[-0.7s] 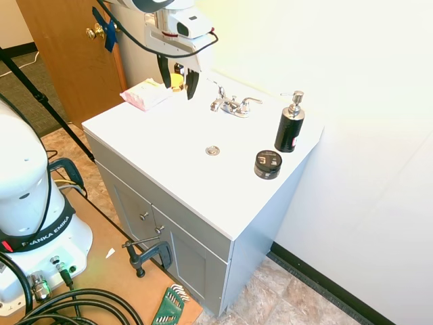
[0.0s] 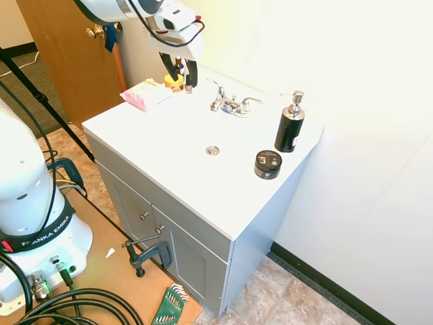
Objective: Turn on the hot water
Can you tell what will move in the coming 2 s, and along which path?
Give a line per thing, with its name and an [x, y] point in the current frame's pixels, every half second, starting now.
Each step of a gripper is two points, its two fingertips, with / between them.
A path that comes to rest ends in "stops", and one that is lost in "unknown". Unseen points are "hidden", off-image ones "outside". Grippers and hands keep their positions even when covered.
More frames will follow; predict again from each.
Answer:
gripper: [196, 83]/[179, 77] [216, 76]/[202, 71] [224, 75]/[211, 71] [227, 86]/[215, 82] [222, 95]/[210, 89]

